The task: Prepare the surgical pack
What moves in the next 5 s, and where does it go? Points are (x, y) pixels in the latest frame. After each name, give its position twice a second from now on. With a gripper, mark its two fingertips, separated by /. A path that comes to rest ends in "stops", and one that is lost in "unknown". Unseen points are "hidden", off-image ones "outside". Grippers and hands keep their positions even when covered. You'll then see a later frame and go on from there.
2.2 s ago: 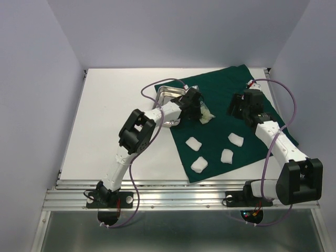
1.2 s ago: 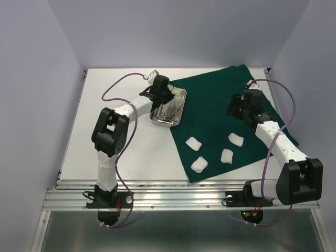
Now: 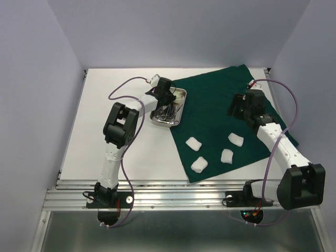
white gauze pad: (227, 156) (227, 156) (227, 156) (227, 156) (227, 156) (227, 156) (227, 156) (227, 156) (222, 146) (210, 126) (202, 120)
left gripper: (176, 98)/(172, 102) (174, 92)/(168, 98) (174, 93)/(166, 99) (183, 117)/(173, 119) (181, 124)/(172, 125) (178, 127)/(169, 127) (178, 127)/(169, 127) (179, 128)/(169, 128) (179, 129)/(169, 128) (178, 128)/(168, 127) (176, 126)/(167, 126)
right gripper: (228, 114)/(237, 119) (229, 115)/(238, 119) (227, 118)/(237, 123) (216, 133)/(226, 137) (220, 141)/(228, 148) (226, 148)/(233, 156) (226, 154)/(233, 162) (228, 155)/(231, 159) (224, 145)/(226, 148) (212, 125)/(214, 127) (203, 119)/(205, 123)

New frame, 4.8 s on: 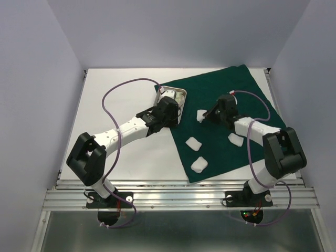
white gauze pad: (202, 115) (202, 127) stops
white gauze pad: (236, 140) (236, 140) (236, 140) (236, 140) (236, 140) (236, 140) (235, 139) (231, 136) (221, 128) (217, 124) (217, 124)
right gripper: (203, 115)/(205, 117) (203, 125)/(206, 131) (218, 123)/(226, 129) (221, 134)/(231, 136) (221, 138)/(234, 139) (223, 139)/(234, 139) (226, 137)/(232, 137) (225, 133)/(229, 133) (218, 125)/(221, 125) (207, 117)/(218, 120) (223, 121)/(230, 126)

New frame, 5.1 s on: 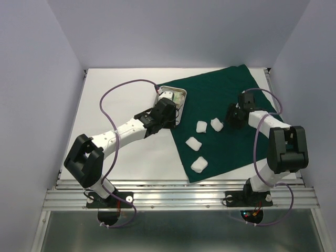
white gauze pad: (217, 124) (217, 124) (217, 124) (217, 125) (217, 126) (217, 129) (218, 132) (218, 132) (218, 131) (217, 129) (212, 128)
right gripper: (226, 121)/(233, 128) (221, 123)/(226, 127) (219, 124)/(225, 128) (220, 125)/(224, 129) (221, 127)/(223, 129) (220, 131)/(222, 133) (219, 133)/(222, 136) (219, 129)/(225, 135) (219, 130)/(223, 134) (219, 128)/(221, 130) (214, 126)/(215, 128)

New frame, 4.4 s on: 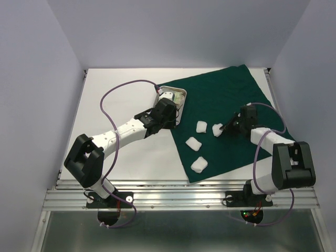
white gauze pad: (218, 130) (213, 128) (207, 126) (202, 124) stops
right gripper: (220, 128)/(222, 130) (214, 126)/(216, 129) (209, 125)/(210, 127) (203, 123)/(205, 125) (203, 125)/(206, 128) (204, 124)/(207, 131) (202, 122)/(207, 131) (199, 123)/(206, 132) (199, 123)/(206, 132) (200, 124)/(206, 132) (203, 126)/(206, 130)

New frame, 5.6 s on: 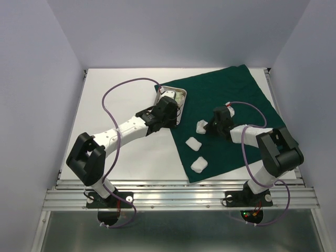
white gauze pad: (202, 128) (202, 124) (201, 122) (198, 120) (198, 118) (197, 117) (197, 117) (197, 117) (187, 115) (176, 108) (170, 107)
white gauze pad: (202, 126) (203, 123) (201, 121) (198, 119) (198, 117) (197, 116) (197, 116) (197, 116) (187, 114) (176, 107) (170, 106)
left gripper: (176, 127)/(166, 127) (187, 126)/(179, 127) (194, 120)/(189, 122) (197, 118)/(194, 120) (198, 119)/(196, 120) (199, 119)/(197, 120) (198, 119)/(196, 120) (196, 118)/(196, 119) (186, 115)/(186, 116) (175, 108)/(174, 109) (170, 107)/(169, 109)
right gripper: (204, 127)/(205, 129) (204, 123)/(205, 125) (203, 121)/(204, 123) (200, 119)/(201, 120) (200, 116)/(201, 118) (200, 115)/(201, 117) (200, 115)/(201, 117) (199, 115)/(202, 118) (200, 112)/(206, 117) (208, 108)/(214, 116) (210, 110)/(215, 117)

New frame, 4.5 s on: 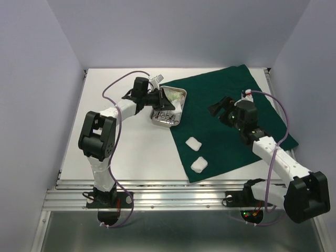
white gauze pad: (176, 108) (170, 107) (165, 107) (162, 107) (160, 107) (159, 107) (159, 107) (159, 107) hidden hidden hidden
white gauze pad: (176, 107) (170, 106) (165, 106) (162, 107) (160, 107) (159, 107) (159, 107) (159, 107) hidden hidden hidden
left gripper: (175, 108)/(174, 109) (170, 107)/(169, 109) (165, 107)/(164, 108) (164, 106)/(160, 108) (163, 104)/(155, 105) (158, 98)/(150, 99) (156, 102)/(148, 104) (164, 112)/(155, 112) (167, 113)/(158, 114) stops
right gripper: (208, 108)/(214, 116) (210, 110)/(215, 117) (211, 112)/(217, 119) (211, 112)/(217, 119) (211, 113)/(216, 120) (210, 116)/(216, 123) (206, 131)/(213, 135) (204, 150)/(212, 154) (201, 160)/(210, 165) (197, 162)/(209, 168) (197, 161)/(208, 169)

